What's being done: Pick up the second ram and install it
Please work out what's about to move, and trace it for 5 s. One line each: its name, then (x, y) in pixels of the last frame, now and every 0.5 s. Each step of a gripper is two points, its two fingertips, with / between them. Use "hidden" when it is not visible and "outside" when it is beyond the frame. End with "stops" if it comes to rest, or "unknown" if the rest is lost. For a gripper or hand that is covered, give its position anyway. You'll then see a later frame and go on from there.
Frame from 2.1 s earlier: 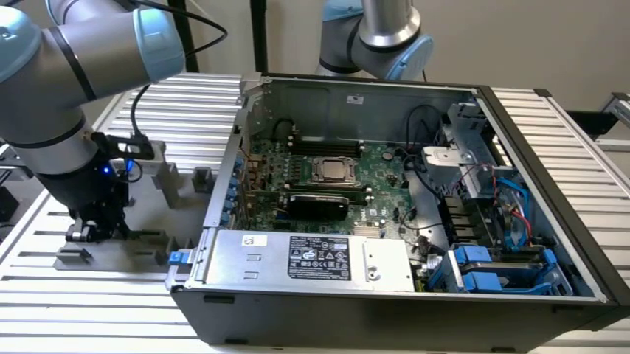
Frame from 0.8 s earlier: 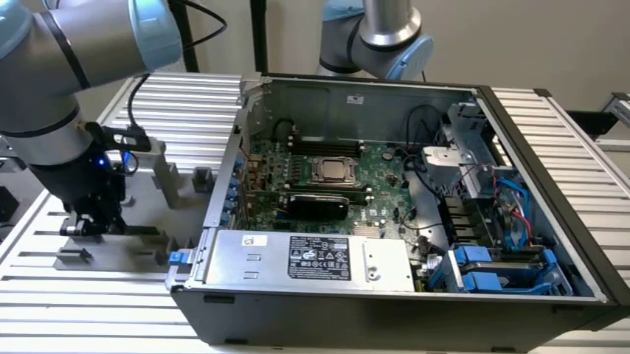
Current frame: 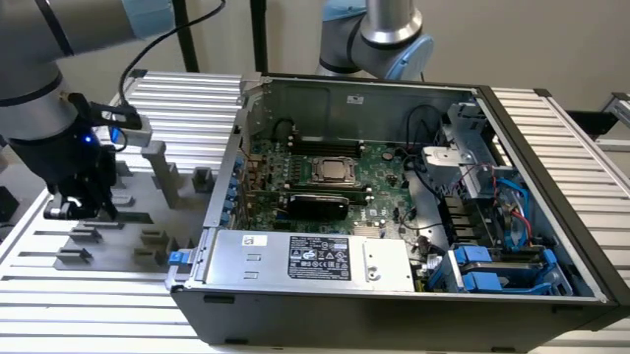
green RAM stick: (104, 217) (99, 207) (94, 197) (90, 186) (89, 175) (98, 162) (109, 149) (123, 140) (142, 138) (162, 135) (181, 132)
robot gripper: (112, 217)/(113, 213) (106, 208)/(108, 205) (100, 198)/(102, 194) (98, 187)/(100, 183) (96, 176)/(98, 172) (106, 163)/(108, 159) (118, 151)/(119, 146) (132, 143)/(133, 138) (151, 140)/(152, 135) (170, 137)/(171, 132) (188, 134)/(189, 130)

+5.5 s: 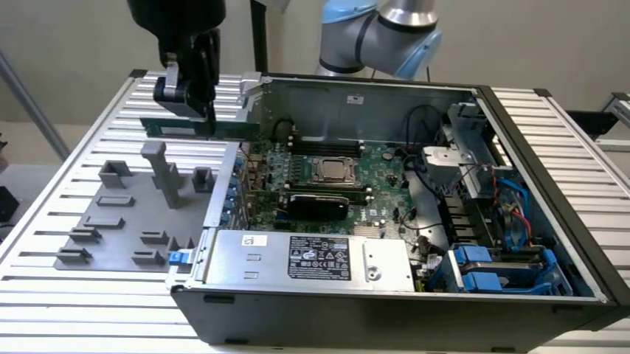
green RAM stick: (201, 129) (221, 129) (241, 129) (261, 129) (281, 129) (298, 130) (315, 131) (321, 129) (324, 128) (327, 126) (331, 124)
robot gripper: (207, 132)/(208, 127) (227, 131)/(227, 127) (247, 131)/(247, 126) (267, 131)/(267, 126) (286, 131)/(286, 126) (303, 131)/(303, 126) (320, 132)/(320, 127) (327, 130)/(327, 126) (330, 129)/(330, 124) (333, 127)/(333, 123) (337, 125)/(337, 121)

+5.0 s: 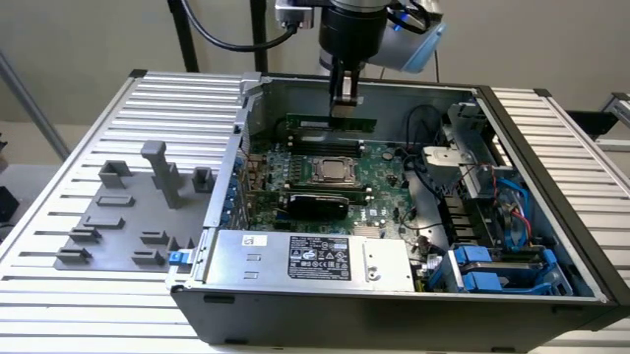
green RAM stick: (331, 124) (331, 125) (331, 126) (331, 127) (331, 127) (331, 128) (331, 132) (331, 137) (332, 144) (333, 149) (333, 154)
robot gripper: (337, 125)/(337, 121) (336, 126)/(336, 122) (336, 127)/(336, 123) (336, 128)/(336, 124) (336, 128)/(336, 124) (336, 129)/(336, 126) (336, 133)/(336, 129) (336, 138)/(336, 134) (338, 144)/(338, 140) (339, 149)/(339, 146) (339, 154)/(339, 150)

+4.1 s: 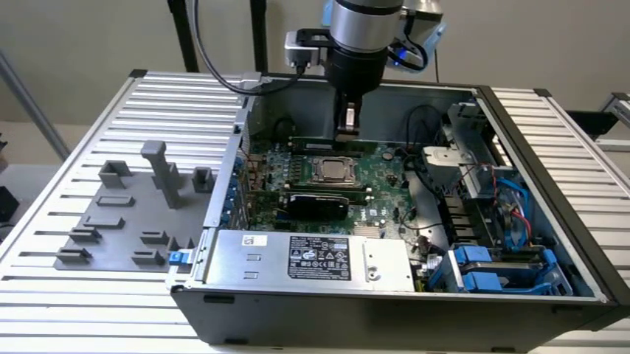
green RAM stick: (333, 146) (333, 150) (333, 155) (331, 160) (330, 165) (330, 169) (329, 175) (328, 179) stops
robot gripper: (339, 146)/(339, 142) (339, 150)/(339, 147) (338, 155)/(338, 151) (337, 160)/(337, 156) (336, 165)/(336, 161) (336, 169)/(336, 165) (335, 175)/(335, 171) (334, 179)/(334, 175) stops

